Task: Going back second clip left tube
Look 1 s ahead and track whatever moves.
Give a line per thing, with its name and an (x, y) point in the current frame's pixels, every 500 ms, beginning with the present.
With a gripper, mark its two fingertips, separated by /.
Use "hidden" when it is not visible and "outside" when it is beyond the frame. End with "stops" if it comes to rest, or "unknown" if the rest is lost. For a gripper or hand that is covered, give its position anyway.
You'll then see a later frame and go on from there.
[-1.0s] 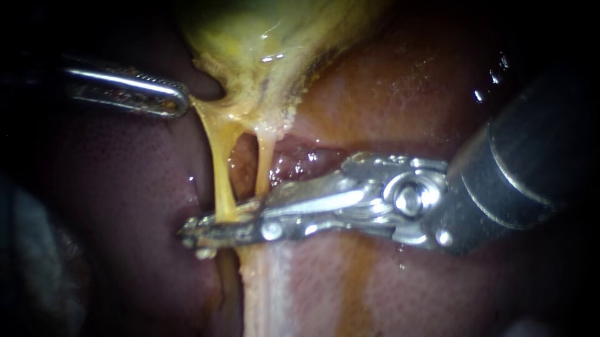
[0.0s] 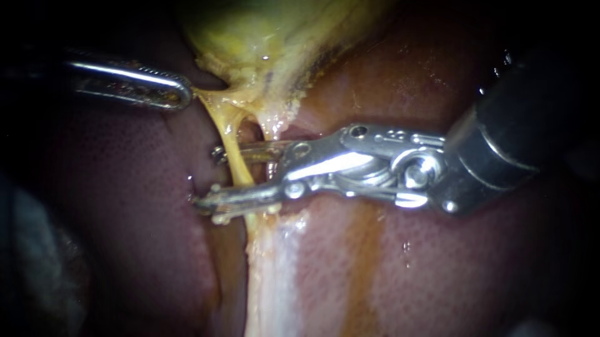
right gripper: (214, 153)/(193, 202) (294, 163)/(288, 227) (383, 162)/(382, 228)

